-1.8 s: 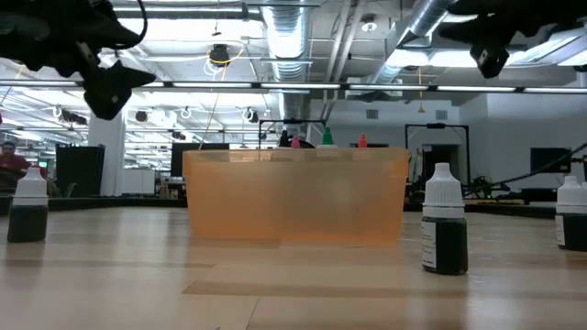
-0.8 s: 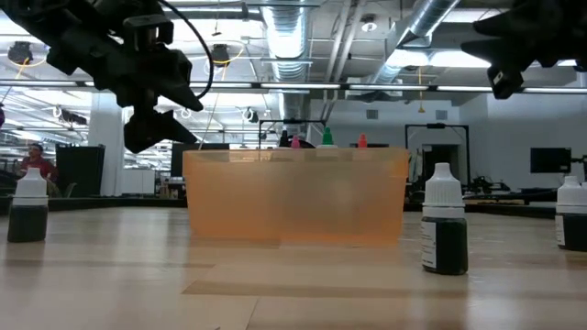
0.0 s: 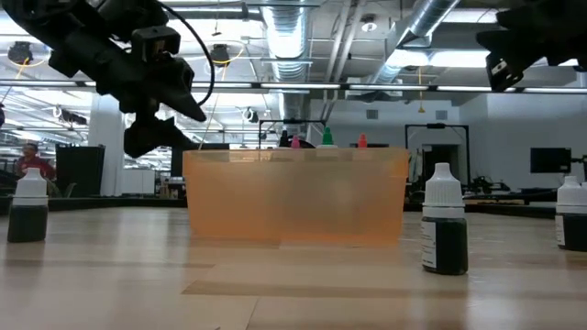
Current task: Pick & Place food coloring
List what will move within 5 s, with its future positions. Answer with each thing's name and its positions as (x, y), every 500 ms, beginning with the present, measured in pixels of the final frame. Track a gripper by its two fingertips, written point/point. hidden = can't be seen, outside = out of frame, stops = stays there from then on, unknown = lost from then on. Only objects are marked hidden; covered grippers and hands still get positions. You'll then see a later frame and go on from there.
robot's left gripper: (200, 146)/(206, 119) (204, 163)/(212, 140) (201, 186)/(213, 175) (208, 191)/(220, 181) (201, 210)/(215, 204) (211, 206)/(225, 200) (211, 206)/(225, 200) (212, 205)/(225, 200) (212, 205)/(225, 200) (206, 218)/(219, 215) (213, 217)/(223, 214)
robot's right gripper: (493, 22)/(477, 37) (519, 3)/(499, 20) (519, 8)/(499, 26) (519, 6)/(500, 24) (520, 4)/(500, 22) stops

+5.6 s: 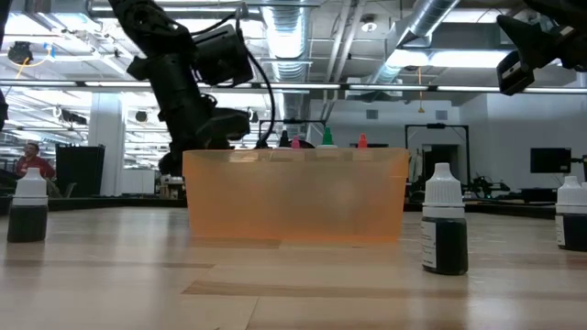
translucent orange plastic bin: (295, 195) (295, 195) (295, 195) (295, 195) (290, 195) (283, 194) stops
robot's left gripper: (224, 208)/(228, 207) (226, 167)/(230, 165) (280, 111)/(284, 105) (280, 172)/(283, 170) (273, 205)/(277, 205) (272, 205)/(276, 205) (276, 201)/(280, 201) (273, 202)/(280, 201) (259, 154)/(267, 144) (132, 103)/(141, 90) (78, 98)/(100, 84)

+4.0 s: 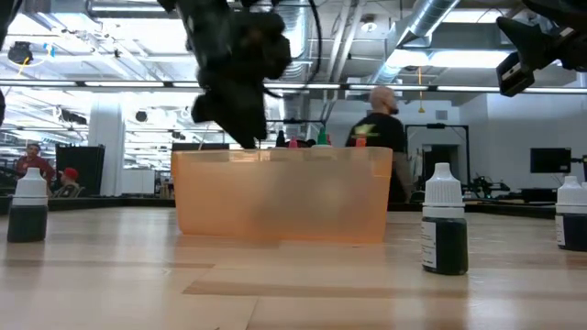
white-capped dark dropper bottle: (29, 207) (29, 207) (29, 207) (29, 207) (29, 207) (29, 207) (29, 207) (28, 207) (25, 207) (60, 169) (175, 115)
robot's left gripper: (259, 154)/(267, 144) (132, 103)/(141, 90) (78, 98)/(100, 84) (65, 141)/(106, 125) (26, 197)/(73, 191) outside/(47, 217) (9, 219)/(56, 220) (13, 219)/(45, 220) (27, 218)/(42, 218) (50, 203)/(63, 202) (204, 91)/(214, 85)

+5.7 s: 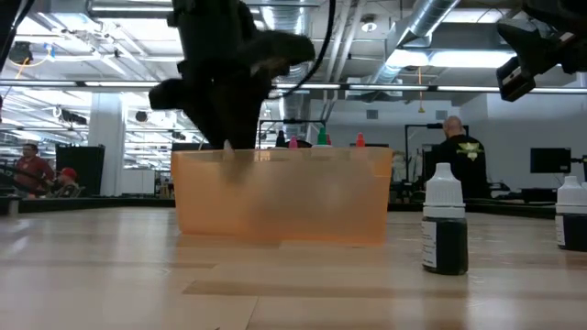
white-capped dark dropper bottle: (233, 162) (234, 190) (234, 190) (232, 190) (232, 191) (232, 191) (233, 201) (233, 208) stops
robot's left gripper: (239, 166)/(248, 165) (233, 197)/(242, 198) (234, 197)/(244, 197) (232, 198)/(242, 198) (232, 198)/(242, 198) (232, 198)/(242, 198) (227, 198)/(244, 199) (221, 186)/(245, 187) (233, 104)/(251, 105) (201, 119)/(221, 120) (180, 146)/(195, 133)
robot's right gripper: (519, 8)/(499, 27) (519, 8)/(499, 27) (519, 8)/(499, 27) (519, 8)/(499, 27) (519, 8)/(499, 27) (519, 8)/(499, 27) (519, 8)/(499, 27) (519, 8)/(499, 27) (519, 7)/(500, 28) (518, 7)/(499, 28) (502, 11)/(487, 31)

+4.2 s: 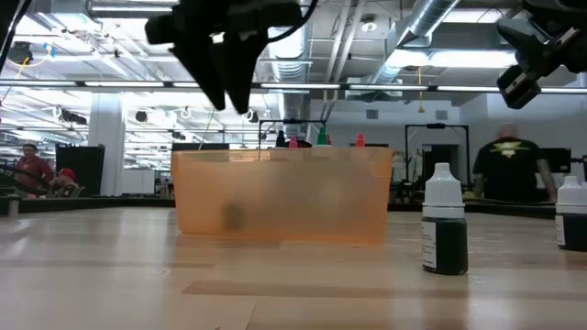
robot's left gripper: (223, 109)/(241, 113) (195, 127)/(214, 121) (172, 148)/(183, 132) (164, 96)/(168, 79) (168, 111)/(172, 96) (170, 118)/(169, 103) (161, 111)/(159, 96) (154, 116)/(151, 101) stops
robot's right gripper: (517, 7)/(499, 28) (512, 10)/(495, 31) (502, 10)/(487, 28) (508, 17)/(493, 33) (509, 51)/(495, 63) (518, 42)/(502, 57) outside/(580, 116) outside outside outside/(572, 186) outside/(578, 229)

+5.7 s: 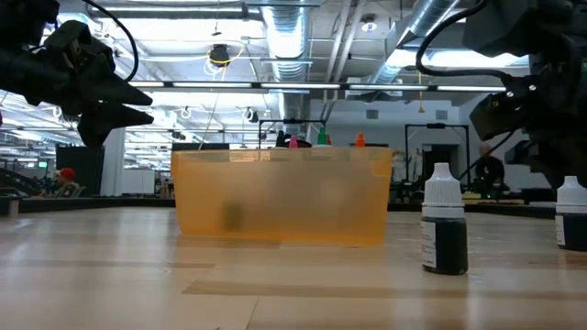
white-capped dark dropper bottle: hidden hidden (469, 131) (375, 81) hidden hidden hidden hidden hidden hidden hidden
robot's right gripper: outside outside/(583, 217) (462, 128)/(455, 134) (371, 103)/(368, 107) (342, 157)/(341, 159) (353, 190)/(350, 190) (350, 190)/(347, 190) (355, 190)/(351, 191) (360, 190)/(354, 190) (357, 190)/(352, 190) (353, 185)/(349, 186)

